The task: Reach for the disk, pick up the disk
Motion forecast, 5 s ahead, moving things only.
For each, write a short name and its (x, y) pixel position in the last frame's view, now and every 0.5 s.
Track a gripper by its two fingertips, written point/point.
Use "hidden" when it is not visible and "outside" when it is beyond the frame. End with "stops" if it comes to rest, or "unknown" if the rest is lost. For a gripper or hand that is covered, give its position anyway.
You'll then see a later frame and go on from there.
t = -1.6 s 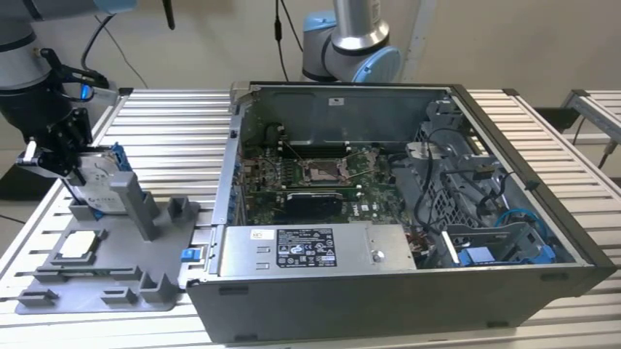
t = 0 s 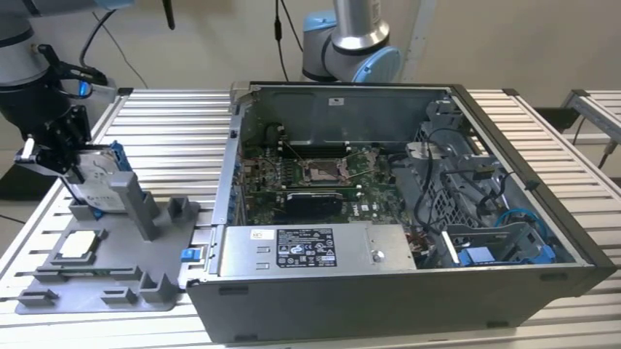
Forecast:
hard disk in blue caddy: (101, 180) (99, 178) (98, 175) (96, 173) (95, 170) (93, 167) (91, 164) (89, 161) (88, 157) (86, 154) (85, 151)
gripper: (83, 177)/(83, 177) (81, 175)/(81, 175) (79, 172)/(79, 172) (77, 169)/(77, 169) (75, 166)/(75, 166) (72, 162)/(72, 162) (70, 158)/(70, 158) (68, 155)/(68, 155) (66, 152)/(66, 152) (64, 149)/(64, 149) (63, 147)/(63, 147)

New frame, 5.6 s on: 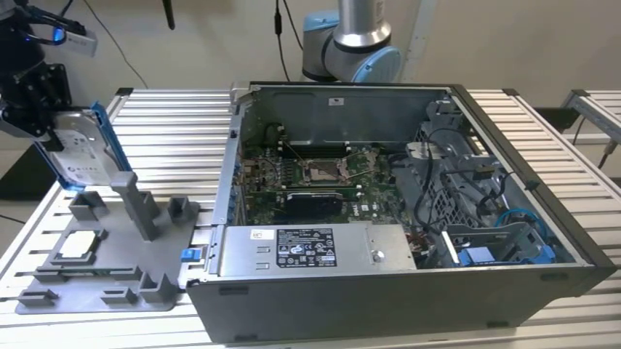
hard disk in blue caddy: (83, 148) (82, 147) (81, 145) (80, 142) (80, 140) (79, 138) (78, 137) (78, 135) (77, 133) stops
gripper: (61, 144)/(61, 144) (60, 142)/(60, 142) (58, 140)/(58, 140) (57, 138)/(57, 138) (56, 136)/(56, 136) (54, 134)/(54, 134) (54, 133)/(54, 133) (53, 131)/(53, 131) (51, 129)/(51, 129) stops

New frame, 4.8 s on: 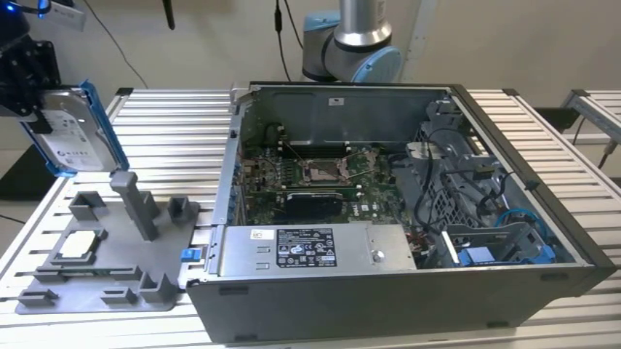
hard disk in blue caddy: (75, 131) (73, 128) (71, 123) (69, 119) (68, 115) (66, 111) (64, 107) (62, 103) (60, 99) (58, 95) (57, 91)
gripper: (49, 126)/(49, 126) (47, 123)/(47, 123) (44, 117)/(44, 117) (41, 113)/(41, 113) (39, 109)/(39, 109) (36, 105)/(36, 105) (33, 101)/(33, 101) (31, 97)/(31, 97) (28, 93)/(28, 93) (26, 89)/(26, 89) (23, 85)/(23, 85)

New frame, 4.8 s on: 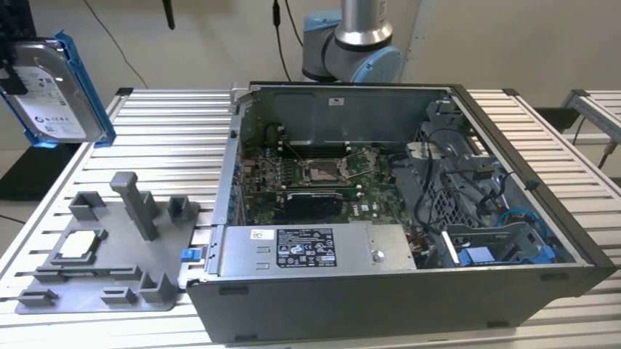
hard disk in blue caddy: (57, 93) (55, 89) (53, 83) (49, 78) (46, 71) (43, 64) (40, 58) (37, 52) (34, 46) (31, 41) (31, 40)
gripper: (24, 87)/(24, 87) (22, 82)/(22, 82) (19, 78)/(19, 78) (15, 72)/(15, 72) (9, 63)/(9, 63) (3, 54)/(3, 54) outside outside outside outside outside

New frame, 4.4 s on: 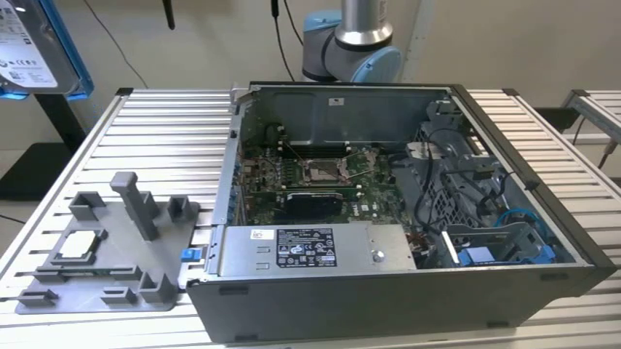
hard disk in blue caddy: (31, 41) (31, 40) (31, 39) (30, 38) (31, 38) (34, 37) (38, 37) (41, 36) (45, 36) (50, 36) (56, 35)
gripper: outside outside outside outside outside outside outside outside (6, 15)/(6, 15) (13, 15)/(13, 15) (20, 15)/(20, 15)

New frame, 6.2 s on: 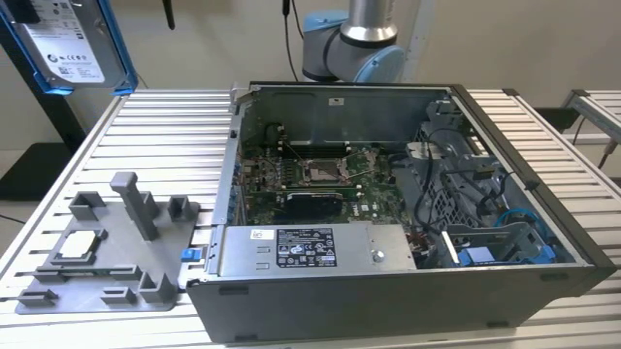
hard disk in blue caddy: (69, 34) (74, 34) (80, 34) (84, 34) (89, 34) (94, 34) (99, 34) (104, 34) (111, 34) (117, 34) (121, 34)
gripper: (37, 16)/(37, 16) (43, 16)/(43, 16) (49, 16)/(49, 16) (55, 16)/(55, 16) (60, 16)/(60, 16) (66, 16)/(66, 16) (72, 16)/(72, 16) (78, 16)/(78, 16) (83, 16)/(83, 16) (90, 16)/(90, 16) (98, 16)/(98, 16)

